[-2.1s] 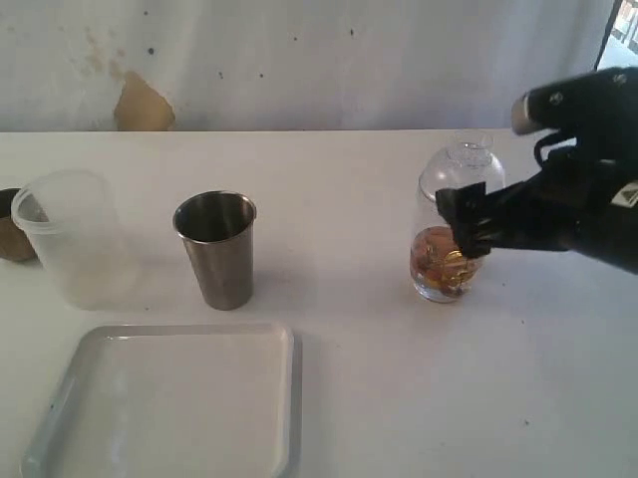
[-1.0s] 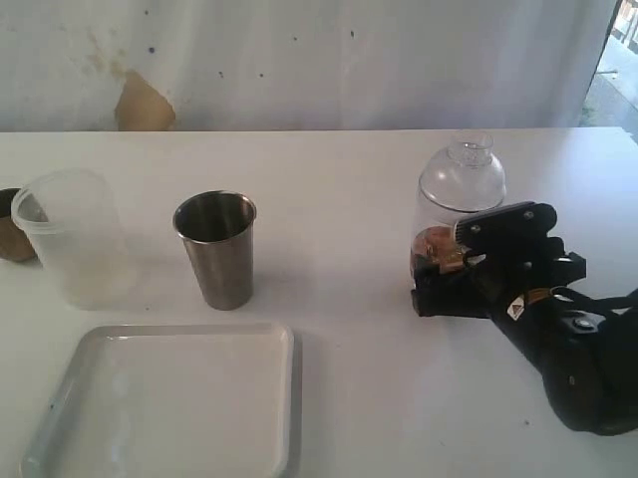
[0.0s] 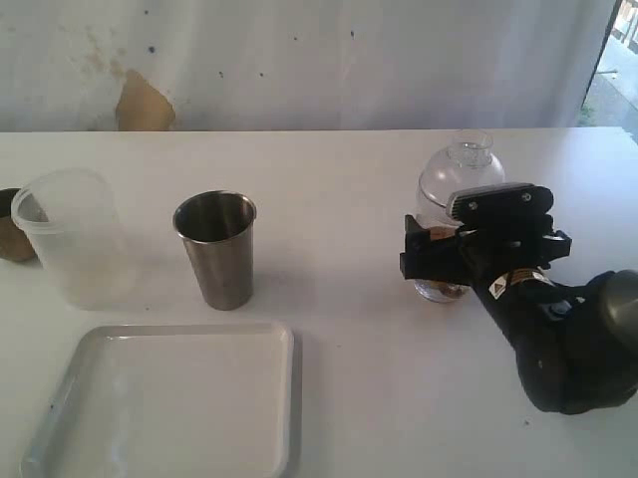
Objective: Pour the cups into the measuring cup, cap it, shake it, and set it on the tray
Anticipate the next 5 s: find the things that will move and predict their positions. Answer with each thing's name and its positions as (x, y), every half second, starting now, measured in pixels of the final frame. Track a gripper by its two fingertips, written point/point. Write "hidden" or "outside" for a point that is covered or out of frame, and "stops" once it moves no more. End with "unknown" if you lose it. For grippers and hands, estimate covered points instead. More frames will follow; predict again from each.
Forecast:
clear plastic shaker with strainer lid: (455, 219) (455, 219) (455, 218) (443, 194) (414, 139) (411, 102) (402, 94) (386, 85) (343, 74) (152, 82) (115, 88)
robot's right gripper: (408, 223)/(494, 209) (401, 225)/(484, 214) (402, 223)/(485, 213) (411, 222)/(480, 214) (344, 168)/(415, 141) (347, 136)/(425, 110) (371, 120)/(451, 109) (347, 93)/(430, 83) (303, 107)/(386, 82) (109, 118)/(191, 74) (85, 126)/(144, 58)

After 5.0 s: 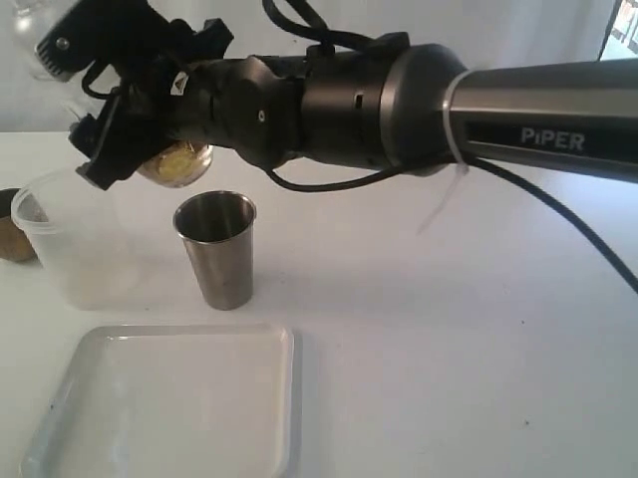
clear plastic shaker with strainer lid: (115, 88) (115, 52) (140, 69) (158, 76) (173, 95) (165, 101) (152, 108) (145, 97) (136, 99) (143, 108) (139, 111)
robot's right gripper: (85, 126)/(144, 58) (92, 89)/(145, 12) (131, 107)/(154, 18) (172, 143)/(201, 69) (180, 116)/(211, 44) (173, 126)/(188, 53) (163, 138)/(176, 68) (175, 113)/(178, 42) (158, 113)/(146, 41) (166, 121)/(147, 53) (159, 124)/(133, 58)

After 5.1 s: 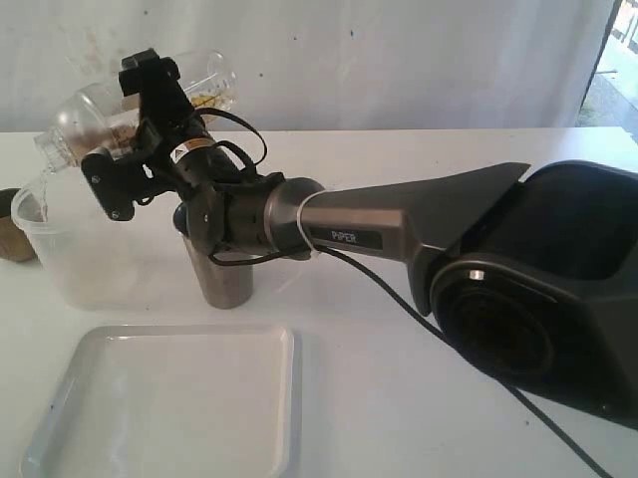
clear plastic shaker with strainer lid: (138, 112) (146, 104) (155, 97) (154, 90) (145, 89) (145, 88) (154, 84) (161, 82) (159, 85) (155, 87) (148, 87)
robot's right gripper: (159, 124)/(133, 59) (168, 120)/(149, 54) (169, 110)/(148, 43) (170, 103)/(145, 37) (164, 98)/(131, 35) (159, 96)/(123, 35) (166, 94)/(131, 33) (179, 90)/(147, 28) (178, 92)/(146, 30) (173, 95)/(138, 35) (164, 95)/(124, 37)

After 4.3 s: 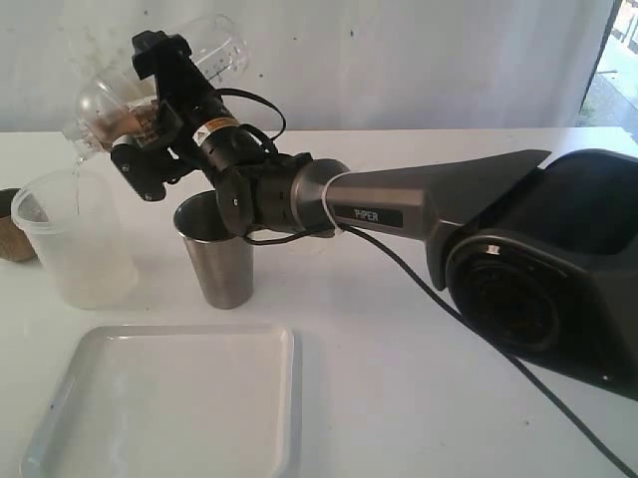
clear plastic shaker with strainer lid: (158, 87) (151, 87) (145, 88) (144, 87) (135, 90) (132, 90) (131, 90) (131, 93) (125, 87) (122, 87) (120, 88)
robot's right gripper: (176, 95)/(142, 34) (166, 96)/(128, 37) (164, 95)/(124, 37) (162, 94)/(122, 37) (154, 94)/(108, 40) (151, 94)/(103, 42) (151, 94)/(103, 42) (153, 99)/(106, 46) (146, 88)/(96, 37) (137, 90)/(82, 43) (137, 90)/(82, 43)

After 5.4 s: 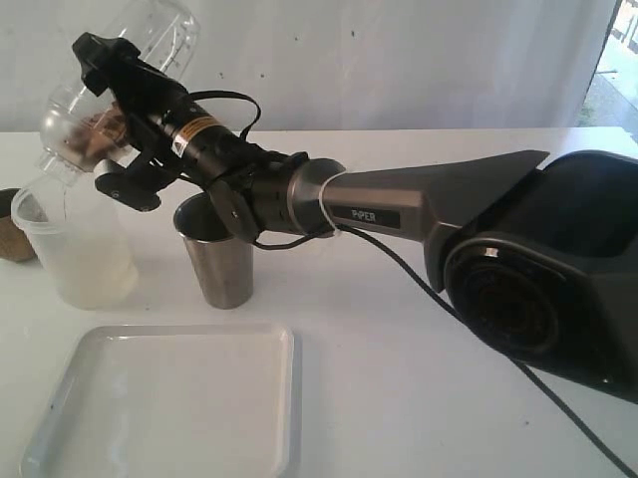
clear plastic shaker with strainer lid: (119, 88) (126, 82) (131, 79) (133, 79) (130, 79) (122, 81) (114, 86) (108, 86) stops
robot's right gripper: (137, 86)/(84, 38) (147, 88)/(98, 35) (150, 80)/(104, 25) (150, 80)/(105, 25) (150, 80)/(105, 25) (133, 82)/(78, 36) (131, 83)/(76, 38) (128, 82)/(70, 39) (123, 80)/(65, 38) stops

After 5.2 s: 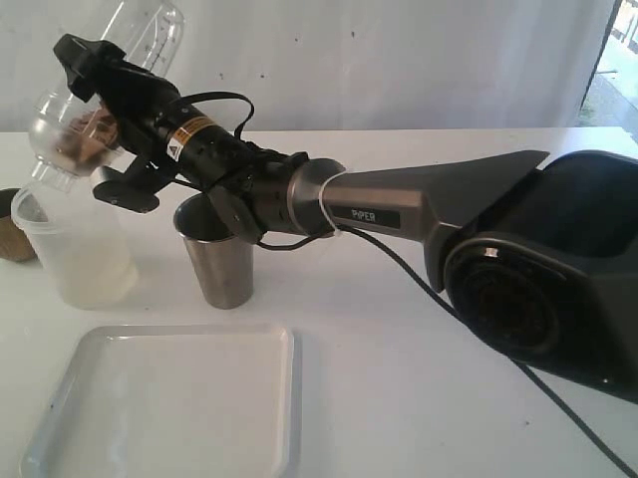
clear plastic shaker with strainer lid: (106, 87) (108, 97) (106, 88) (125, 78) (127, 83) (127, 83) (128, 70) (121, 29) (83, 95) (71, 149) (65, 181)
robot's right gripper: (123, 80)/(65, 39) (129, 95)/(69, 54) (122, 83)/(60, 42) (144, 76)/(89, 31) (145, 79)/(90, 35) (145, 80)/(90, 35) (129, 70)/(89, 12) (75, 34)/outside (10, 94)/(99, 66) outside/(68, 123) (18, 284)/(78, 219)

